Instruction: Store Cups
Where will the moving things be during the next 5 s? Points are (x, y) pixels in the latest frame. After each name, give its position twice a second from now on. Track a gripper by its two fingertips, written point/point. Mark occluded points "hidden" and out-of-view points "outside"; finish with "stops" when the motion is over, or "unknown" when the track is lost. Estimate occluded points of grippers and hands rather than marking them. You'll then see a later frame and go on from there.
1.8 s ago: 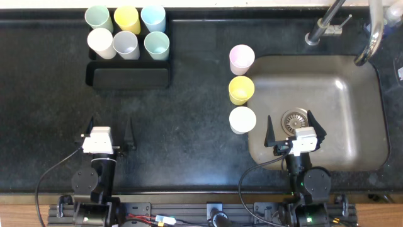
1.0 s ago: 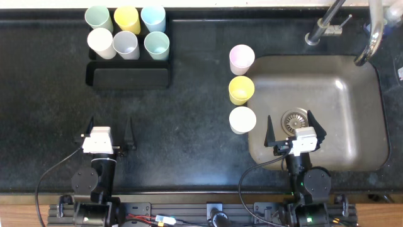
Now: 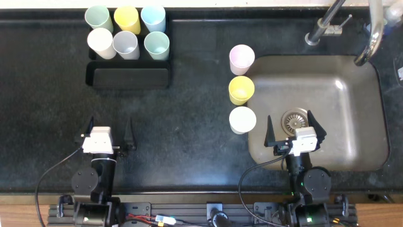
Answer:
pink cup: (242, 59) (242, 59) (242, 59) (242, 59) (242, 59) (242, 59) (242, 59) (242, 59) (242, 59) (235, 51) (225, 37)
robot's left gripper: (93, 117)/(128, 118) (93, 117)/(128, 118) (95, 117)/(130, 118) (95, 117)/(130, 118) (92, 116)/(127, 117) (86, 47)/(124, 43) (176, 15)/(211, 13) (220, 52)/(251, 47) (215, 63)/(242, 58) (229, 60)/(229, 60) (162, 10)/(162, 9)

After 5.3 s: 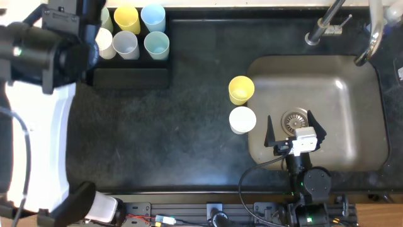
pink cup: hidden (88, 60) (94, 65) (98, 69) stops
robot's left gripper: (71, 31)/(72, 30) (84, 77)/(84, 76) (93, 84)/(93, 84) (96, 81)/(97, 81) (95, 81)/(95, 81) (95, 82)/(95, 80) (88, 89)/(90, 77) (158, 30)/(179, 13) (207, 72)/(231, 66) (219, 96)/(244, 95) (221, 93)/(241, 93)

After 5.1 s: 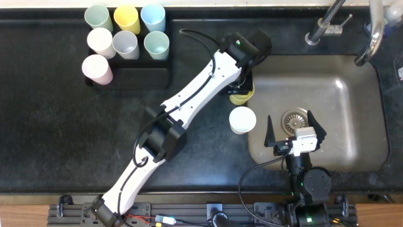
yellow cup: (241, 90) (243, 85) hidden (118, 54) (120, 66) stops
robot's left gripper: (224, 93)/(238, 92) (222, 71)/(223, 71) (121, 41)/(121, 40) (119, 70)/(119, 69) (123, 82)/(123, 82) (123, 81)/(123, 81) (124, 82)/(124, 82) (124, 83)/(124, 81) (122, 81)/(121, 77) stops

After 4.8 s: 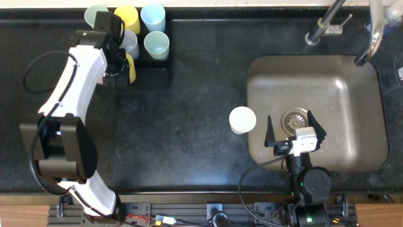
robot's left gripper: (122, 79)/(122, 76) (123, 81)/(122, 73) (108, 56)/(105, 27) (37, 2)/outside (69, 104)/(109, 105) (89, 111)/(124, 111) (101, 117)/(133, 118) stops

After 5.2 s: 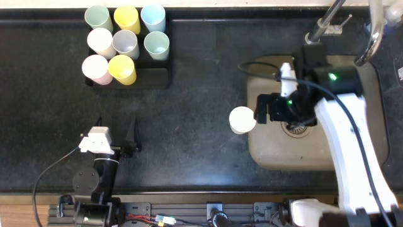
white cup: (242, 120) (242, 120) (239, 114) (214, 93) (165, 50) (154, 67) (157, 69) (156, 71) (155, 72) stops
robot's right gripper: (258, 120)/(292, 119) (252, 118)/(273, 117) (253, 115)/(253, 115) (231, 81)/(231, 81) (181, 49)/(182, 49) (169, 65)/(169, 65) (171, 69)/(171, 69) (171, 68)/(171, 68) (170, 69)/(170, 69) (170, 72)/(172, 71) (165, 73)/(176, 69)

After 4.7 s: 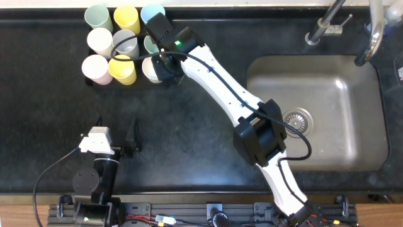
robot's right gripper: (169, 72)/(173, 70) (161, 74)/(180, 66) (229, 58)/(265, 43) (251, 107)/(287, 94) (271, 114)/(310, 106) (270, 118)/(305, 112) stops

